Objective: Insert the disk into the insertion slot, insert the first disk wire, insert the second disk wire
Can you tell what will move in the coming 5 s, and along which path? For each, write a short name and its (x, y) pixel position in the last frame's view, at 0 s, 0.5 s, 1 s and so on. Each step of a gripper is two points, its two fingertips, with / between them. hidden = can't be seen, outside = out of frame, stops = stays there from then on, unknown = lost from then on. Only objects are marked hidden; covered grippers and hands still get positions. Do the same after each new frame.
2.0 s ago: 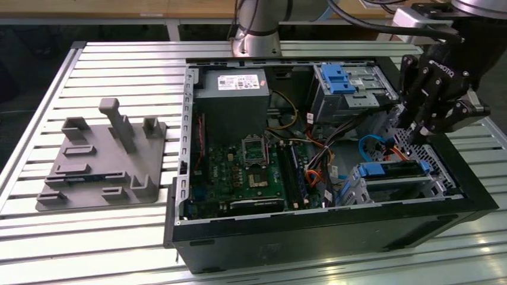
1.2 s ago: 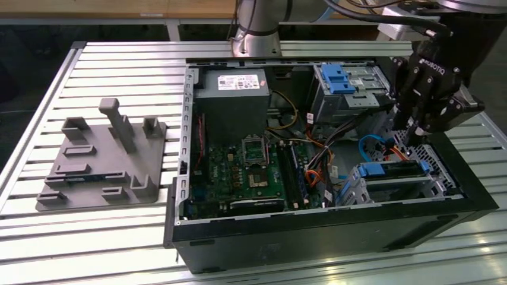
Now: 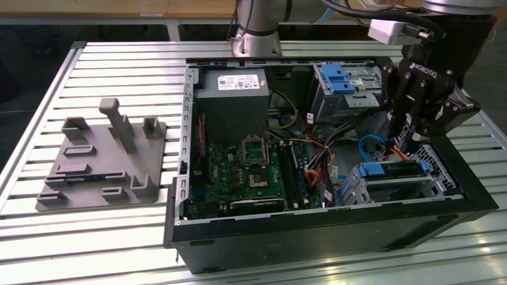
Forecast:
gripper: (391, 140)/(405, 153) (390, 142)/(404, 154) (390, 142)/(401, 151) (386, 136)/(397, 144) (385, 136)/(396, 145) (384, 138)/(395, 147) stops

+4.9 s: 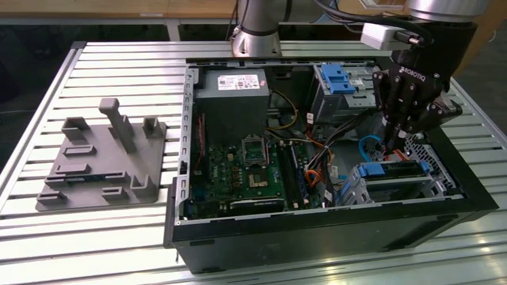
gripper: (386, 145)/(392, 150) (386, 145)/(392, 150) (388, 146)/(390, 149) (388, 146)/(390, 149) (387, 146)/(390, 149) (385, 147)/(387, 149) (383, 146)/(385, 148) stops

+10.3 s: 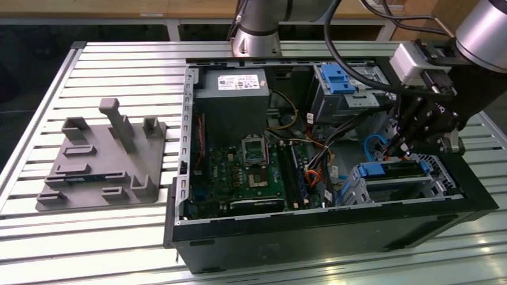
gripper: (391, 152)/(393, 155) (394, 155)/(395, 158) (395, 155)/(396, 159) (395, 156)/(397, 159) (396, 157)/(398, 160) (397, 158)/(399, 161) stops

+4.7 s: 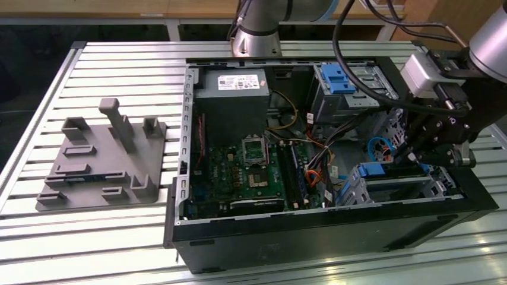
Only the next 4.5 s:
gripper: (398, 161)/(400, 164) (398, 161)/(399, 165) (397, 162)/(399, 165) (397, 163)/(398, 166) (396, 164)/(398, 167) (396, 165)/(398, 168) (396, 162)/(400, 170) (400, 152)/(407, 166) (407, 142)/(415, 156) (414, 145)/(414, 145)

